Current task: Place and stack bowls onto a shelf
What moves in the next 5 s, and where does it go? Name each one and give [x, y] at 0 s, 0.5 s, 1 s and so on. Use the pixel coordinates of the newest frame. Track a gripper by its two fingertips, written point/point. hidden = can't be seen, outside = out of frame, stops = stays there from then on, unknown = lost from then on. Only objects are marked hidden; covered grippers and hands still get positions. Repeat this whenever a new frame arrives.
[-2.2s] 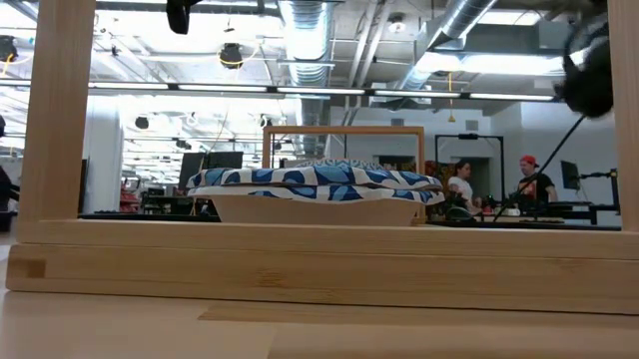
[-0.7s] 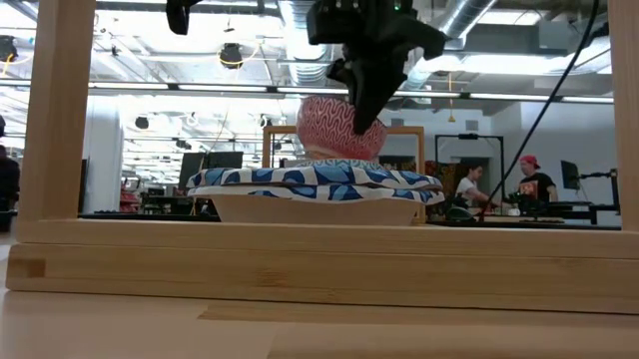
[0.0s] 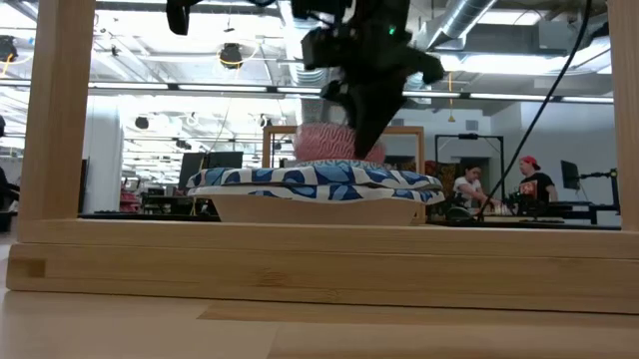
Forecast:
robot's right gripper: [362, 155]/[359, 155] [370, 163]/[366, 163] [372, 141]/[356, 141] [426, 93]/[412, 105] [433, 49]/[439, 76] [404, 12]/[412, 40] [404, 15]/[411, 42] [405, 19]/[413, 46] [409, 29]/[418, 53] stops

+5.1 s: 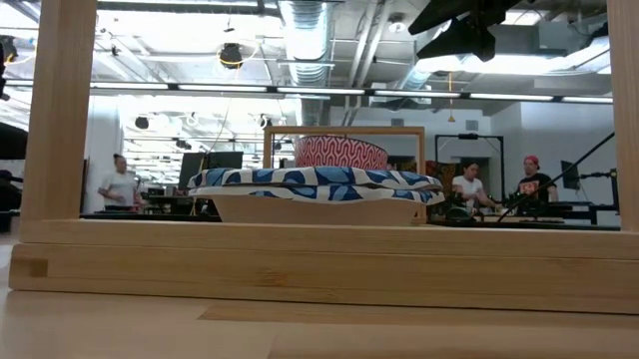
white bowl with blue patterned rim: hidden hidden [203, 12] [259, 59] [316, 106] [315, 133] [314, 161] [313, 182] stops
robot's left gripper: outside outside [192, 35]/[192, 35] [245, 98]/[245, 98] [273, 123]/[273, 122] [282, 129]/[294, 113] [267, 73]/[273, 56] [253, 41]/[253, 22] [252, 40]/[251, 23] [252, 42]/[251, 25] [252, 45]/[251, 29]
robot's right gripper: [411, 32]/[420, 56] [412, 33]/[420, 57] [412, 33]/[420, 57] [414, 37]/[422, 60] [418, 44]/[426, 66] [418, 44]/[427, 66] [418, 43]/[426, 65] [419, 5]/[424, 37] [490, 12]/[493, 55] outside outside

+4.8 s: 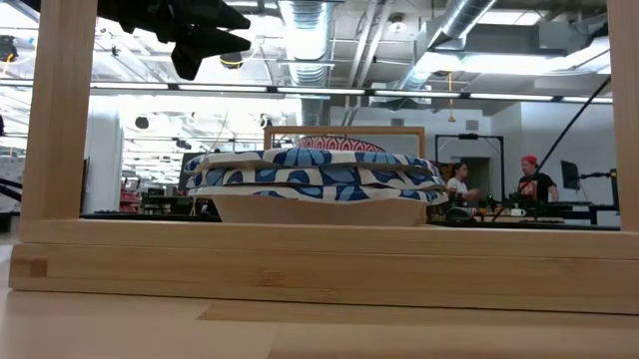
white bowl with blue patterned rim: hidden hidden hidden [494, 30] [366, 64] [305, 86] [293, 107] [299, 137] [306, 167] stops
robot's left gripper: [252, 44]/[251, 28] [251, 46]/[252, 30] [254, 32]/[257, 16] [254, 28]/[257, 12] outside outside [249, 2]/outside [249, 3]/outside [248, 8]/outside outside outside
robot's right gripper: outside outside outside [522, 70]/[522, 71] [409, 109]/[410, 110] [394, 140]/[397, 143] [381, 146]/[399, 161] [462, 119]/[489, 146] [487, 111]/[504, 142] [411, 21]/[413, 50] [411, 26]/[411, 28]

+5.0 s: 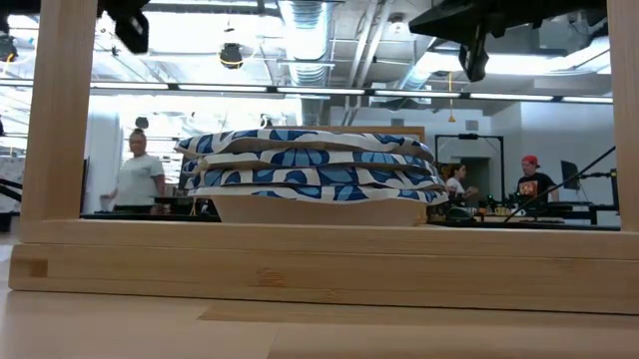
robot's left gripper: outside [157, 20]/[157, 20] [156, 52]/[156, 52] [155, 88]/[155, 88] stops
robot's right gripper: [411, 26]/[411, 28] [411, 29]/[411, 29] [429, 48]/[429, 48] [482, 80]/[482, 80] [502, 87]/[502, 87] [513, 83]/[512, 84] stops

